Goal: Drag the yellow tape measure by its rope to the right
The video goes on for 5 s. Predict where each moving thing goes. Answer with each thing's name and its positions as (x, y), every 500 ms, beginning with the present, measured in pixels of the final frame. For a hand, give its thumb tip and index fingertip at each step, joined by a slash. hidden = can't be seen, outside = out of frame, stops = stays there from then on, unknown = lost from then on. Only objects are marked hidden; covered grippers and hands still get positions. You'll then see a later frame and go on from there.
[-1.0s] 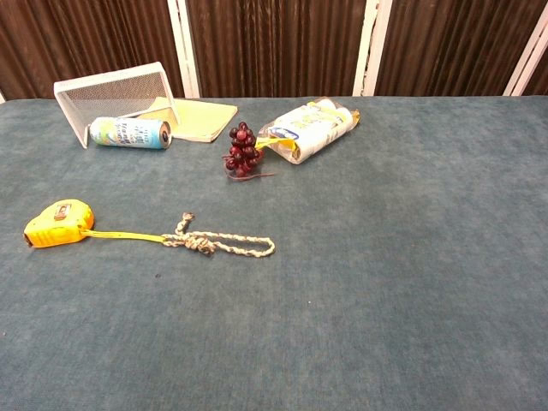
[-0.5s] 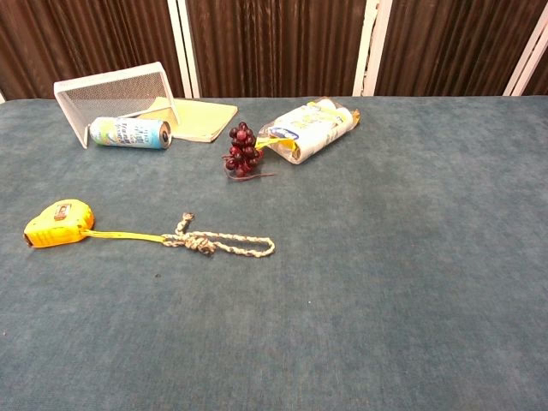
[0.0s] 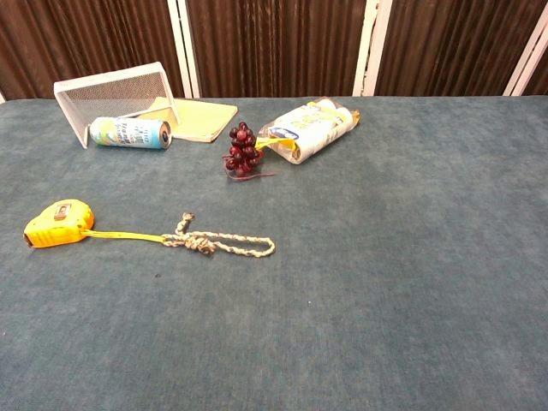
yellow tape measure: (60, 224) (60, 224) (60, 224) (60, 224) (60, 224) (60, 224) (60, 224) (60, 224) (151, 229) (294, 218) (379, 212)
knotted braided rope: (214, 241) (214, 241) (214, 241) (214, 241) (214, 241) (210, 241) (211, 241) (218, 229) (310, 191) (447, 163) (527, 163)
robot hand: outside (408, 222)/(387, 172) (301, 216)/(298, 188) (283, 232)/(281, 208) (266, 252)/(265, 229) (254, 251)/(259, 241) (259, 253)/(263, 247) (269, 229)/(272, 224) (363, 175)/(367, 170) (503, 139)/(509, 134) outside

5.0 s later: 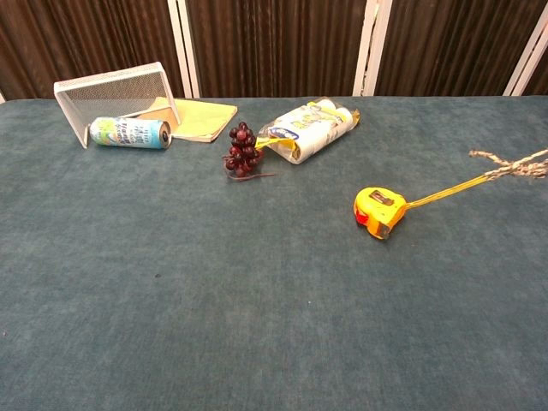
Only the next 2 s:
yellow tape measure: (379, 212) (394, 212) stops
knotted braided rope: (527, 163) (526, 169) (452, 172) (434, 230) (434, 230)
robot hand: outside outside (444, 169)/(439, 156) (500, 185)/(468, 91) outside

